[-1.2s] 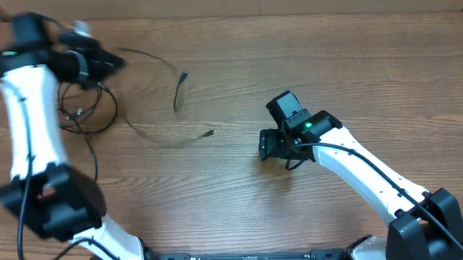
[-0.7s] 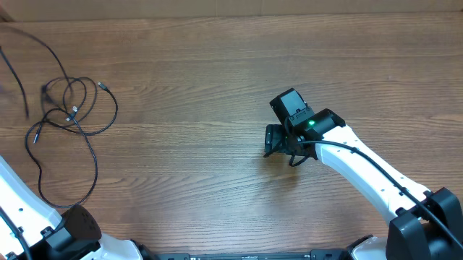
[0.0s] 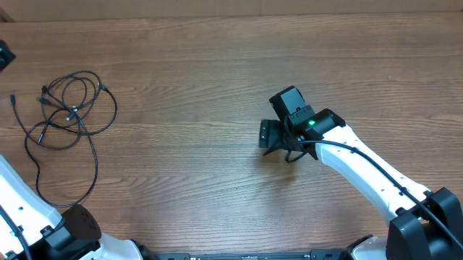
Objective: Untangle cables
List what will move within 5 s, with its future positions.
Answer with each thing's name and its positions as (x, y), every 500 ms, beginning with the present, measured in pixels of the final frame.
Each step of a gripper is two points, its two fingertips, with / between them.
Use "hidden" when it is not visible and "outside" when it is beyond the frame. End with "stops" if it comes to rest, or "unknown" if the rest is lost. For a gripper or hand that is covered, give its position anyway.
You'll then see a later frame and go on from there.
robot's left gripper: outside/(5, 43) (88, 66)/(121, 49) (120, 128)/(159, 116) (121, 145)/(160, 133) (100, 164)/(143, 154) (99, 175)/(143, 164) stops
robot's right gripper: (264, 137)/(293, 140) (269, 102)/(297, 113) (308, 138)/(337, 156) (315, 153)/(347, 169) (325, 158)/(358, 168) (326, 159)/(359, 168) (327, 160)/(360, 170) (336, 166)/(372, 166) (332, 148)/(369, 141) (336, 141)/(372, 138) (331, 145)/(365, 145)

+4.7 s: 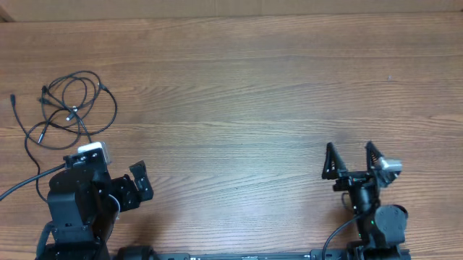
robot's left gripper: (100, 176)/(143, 164) (100, 176)/(143, 164) (100, 176)/(143, 164) (103, 178)/(145, 167) (113, 154)/(148, 145) (117, 147)/(153, 144) (125, 154)/(161, 150) stops

